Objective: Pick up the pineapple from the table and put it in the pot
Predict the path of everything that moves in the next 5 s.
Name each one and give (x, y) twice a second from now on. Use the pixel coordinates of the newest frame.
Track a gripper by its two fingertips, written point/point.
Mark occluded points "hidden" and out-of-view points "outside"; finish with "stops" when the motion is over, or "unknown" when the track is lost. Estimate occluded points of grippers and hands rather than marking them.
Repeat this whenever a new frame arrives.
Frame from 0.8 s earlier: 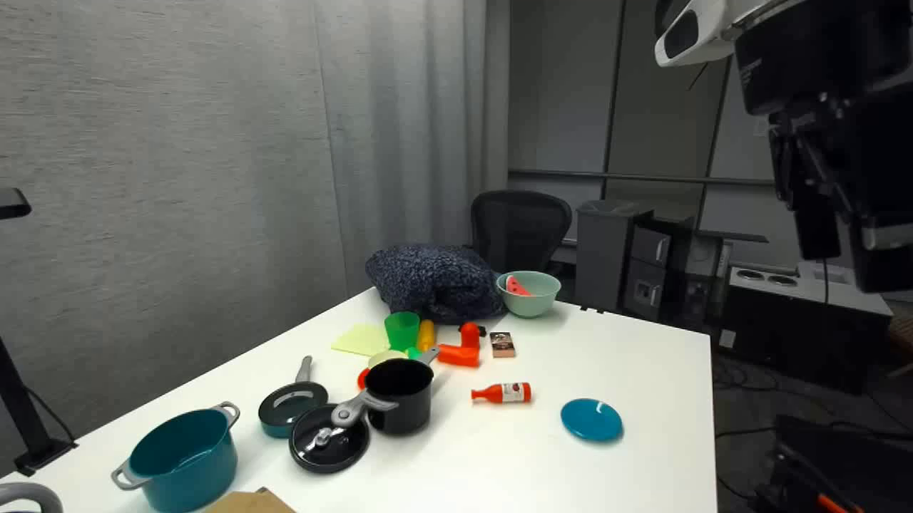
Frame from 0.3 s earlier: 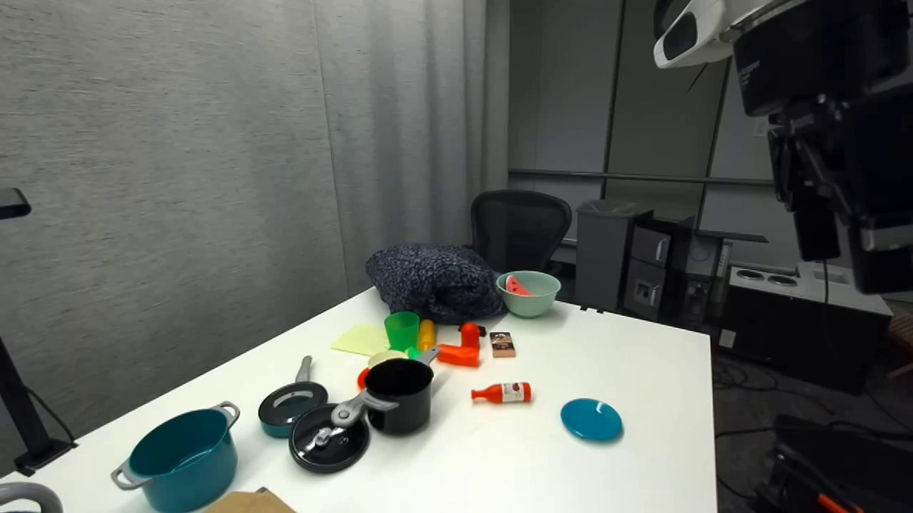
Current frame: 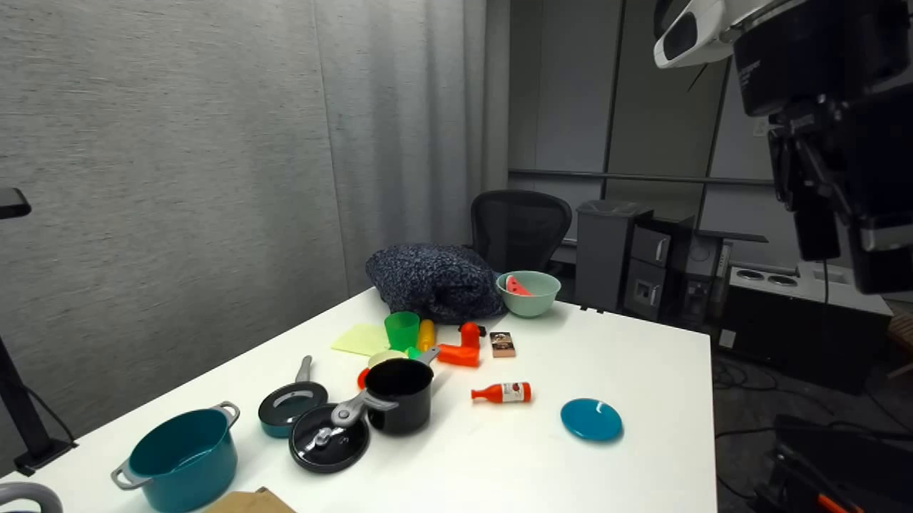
gripper: (824, 258)/(882, 287) (824, 258)/(882, 287) (796, 261)/(842, 292) (726, 351)/(746, 408) (724, 363)/(742, 423) (672, 349)/(663, 397) (618, 413)/(600, 473) (597, 445)/(577, 510) (588, 448)/(565, 511) outside outside

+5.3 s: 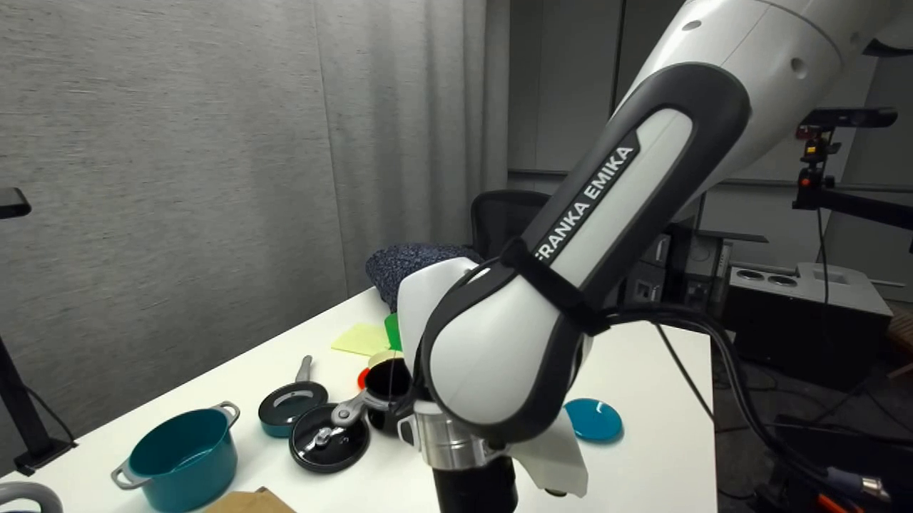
plush pineapple: hidden hidden (566, 477) (562, 468) (556, 451) (494, 357) (448, 272) (411, 284) (389, 312) (391, 344) (392, 357)
gripper: outside outside (548, 505)/(547, 509) (539, 427)/(537, 430) (539, 432)/(537, 436) (478, 342)/(475, 344) (443, 252)/(440, 253) (408, 263)/(405, 264) (387, 291)/(383, 292) (385, 322)/(382, 323) (397, 320)/(375, 327)

